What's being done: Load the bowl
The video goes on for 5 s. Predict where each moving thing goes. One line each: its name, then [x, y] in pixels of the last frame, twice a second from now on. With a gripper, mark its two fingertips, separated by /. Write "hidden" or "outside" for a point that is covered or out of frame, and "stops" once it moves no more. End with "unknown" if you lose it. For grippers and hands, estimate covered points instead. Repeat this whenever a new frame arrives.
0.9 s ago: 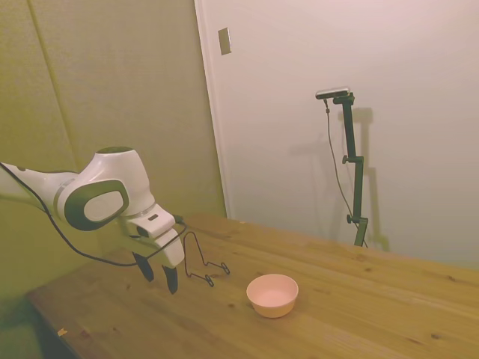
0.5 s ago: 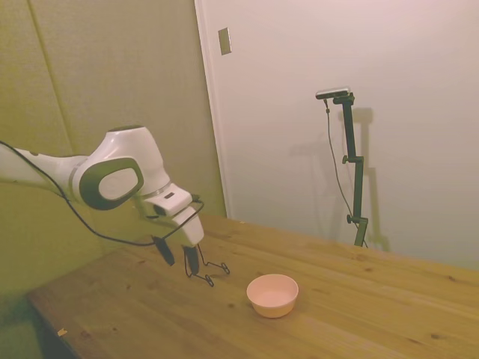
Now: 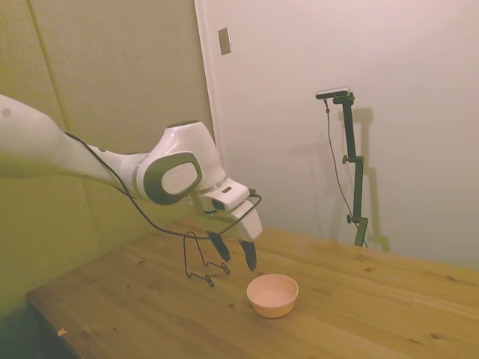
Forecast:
pink bowl: [272, 295] [272, 295] [274, 296] [275, 297] [278, 296] [282, 295] [269, 280] [230, 244] [211, 236] [207, 241] [206, 246]
robot gripper: [228, 262]/[253, 271] [247, 275]/[270, 286] [251, 281]/[271, 292] [255, 286]/[271, 298] [260, 287]/[271, 296] [264, 284]/[270, 289] [252, 268]/[254, 271] [214, 234]/[216, 236] [196, 223]/[197, 225] [191, 226]/[193, 228] [189, 230]/[191, 233]

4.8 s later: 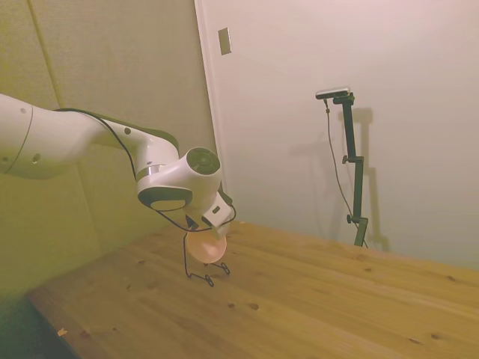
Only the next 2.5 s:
pink bowl: [206, 245] [205, 248] [205, 252] stops
robot gripper: [189, 229]/[192, 231] [189, 233]/[191, 235] [189, 236]/[191, 239] [189, 240]/[191, 242] [187, 240]/[192, 242] [189, 232]/[213, 242]

